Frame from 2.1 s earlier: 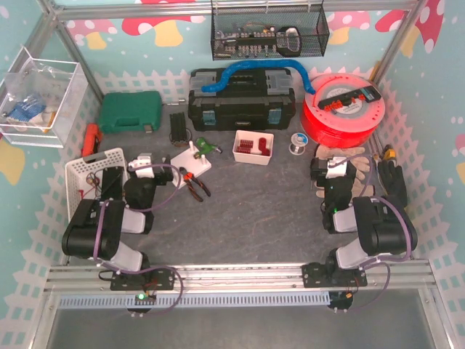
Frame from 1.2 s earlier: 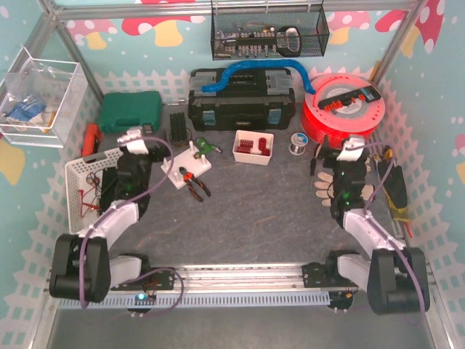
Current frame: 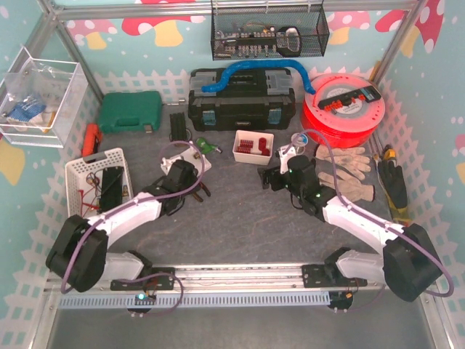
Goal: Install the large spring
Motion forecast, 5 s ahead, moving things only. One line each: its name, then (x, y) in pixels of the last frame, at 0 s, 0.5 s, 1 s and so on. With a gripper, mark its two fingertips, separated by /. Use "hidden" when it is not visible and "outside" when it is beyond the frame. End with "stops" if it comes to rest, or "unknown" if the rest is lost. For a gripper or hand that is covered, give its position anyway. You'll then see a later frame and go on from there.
orange and black pliers: (193, 183) (193, 183) (193, 184) (193, 185) hidden hidden hidden hidden (148, 184) stops
robot's left gripper: (186, 180)/(194, 177) (186, 189)/(195, 185) (187, 191)/(195, 188) (190, 190)/(194, 188) (178, 167)/(182, 166) (158, 142)/(161, 140) (141, 162)/(144, 159) (143, 181)/(146, 179) (138, 185)/(149, 180) (154, 146)/(165, 142) (207, 128)/(215, 130)

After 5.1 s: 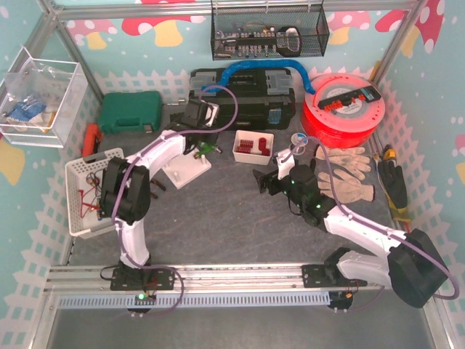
robot's left gripper: (209, 130)/(217, 132) (204, 143)/(213, 146) (202, 148)/(211, 152) (203, 147)/(211, 150) (202, 143)/(211, 148) (201, 142)/(210, 145) (200, 146)/(210, 150) (202, 148)/(209, 151) (207, 144)/(211, 146) (182, 123)/(187, 123) (152, 140)/(157, 139)

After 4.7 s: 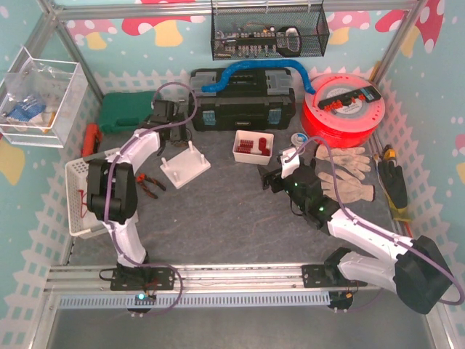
red coil spring: (262, 144) (262, 144) (262, 144) hidden hidden hidden hidden hidden hidden (243, 161) (240, 169)
robot's left gripper: (163, 131)/(168, 131) (152, 146)/(156, 145) (147, 150)/(158, 146) (166, 139)/(188, 132) (190, 158)/(213, 159) (189, 155)/(213, 157) (190, 155)/(214, 158) (188, 155)/(212, 157) (187, 156)/(210, 160) (223, 170)/(235, 184) (232, 164)/(244, 180)
robot's right gripper: (259, 166)/(285, 156) (259, 167)/(285, 157) (264, 164)/(290, 158) (259, 146)/(274, 144) (258, 138)/(268, 138) (256, 139)/(267, 139) (254, 138)/(266, 138) (258, 140)/(265, 139) (256, 128)/(262, 127) (246, 153)/(251, 150) (236, 168)/(240, 164)

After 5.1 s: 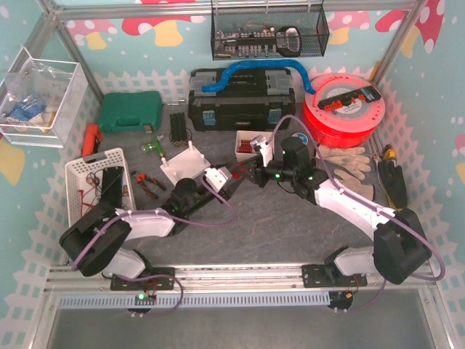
red coil spring: (238, 172) (238, 171) (238, 171) (237, 171) (236, 176) (237, 180) (236, 182) (228, 179) (226, 174) (227, 172) (223, 166)
robot's left gripper: (233, 165)/(244, 178) (238, 169)/(242, 175) (236, 170)/(241, 176) (234, 173)/(238, 178) (234, 183)/(238, 187) (234, 186)/(238, 190) (233, 187)/(237, 190) (204, 154)/(219, 162) (208, 156)/(220, 161) (220, 161)/(231, 166) (227, 164)/(231, 166)
robot's right gripper: (236, 169)/(240, 165) (236, 168)/(240, 163) (238, 167)/(244, 162) (245, 166)/(254, 154) (247, 185)/(249, 168) (243, 183)/(241, 168) (237, 180)/(236, 176) (225, 178)/(228, 170) stops

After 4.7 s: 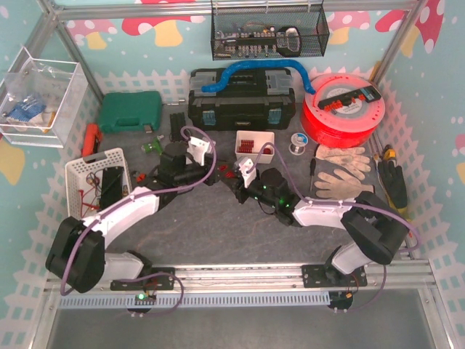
red coil spring: (227, 172) (219, 161) hidden hidden hidden hidden hidden hidden hidden hidden (193, 150)
robot's left gripper: (227, 163)/(231, 166) (223, 157)/(227, 159) (194, 140)/(200, 140) (181, 130)/(188, 130) (184, 129)/(191, 130) (188, 127)/(194, 127) (187, 128)/(194, 129) (187, 129)/(193, 129) (187, 132)/(194, 132) (188, 137)/(195, 138) (184, 132)/(198, 132)
robot's right gripper: (222, 177)/(227, 172) (220, 181)/(232, 168) (236, 171)/(259, 154) (251, 173)/(277, 159) (251, 174)/(276, 159) (250, 176)/(274, 161) (250, 176)/(274, 161) (250, 176)/(274, 161) (250, 176)/(274, 161) (250, 176)/(274, 161) (256, 162)/(280, 153)

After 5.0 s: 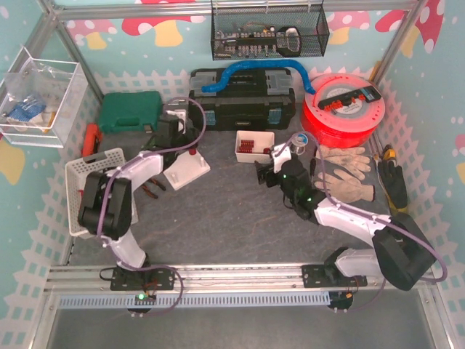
robot's left gripper: (184, 132)/(198, 132) (211, 143)/(217, 142) (223, 147)/(230, 146) (235, 157)/(242, 154) (239, 149)/(244, 147) (235, 154)/(239, 151) (235, 150)/(237, 149) (237, 150)/(238, 149) (233, 151)/(238, 148) (223, 153)/(229, 148) (218, 159)/(225, 153)
robot's right gripper: (256, 162)/(281, 153) (258, 159)/(278, 153) (254, 149)/(270, 143) (246, 141)/(261, 135) (251, 145)/(263, 141) (249, 150)/(259, 147) (245, 155)/(253, 152) (246, 141)/(255, 134) (247, 146)/(252, 136) (246, 146)/(251, 135) (247, 148)/(251, 140)

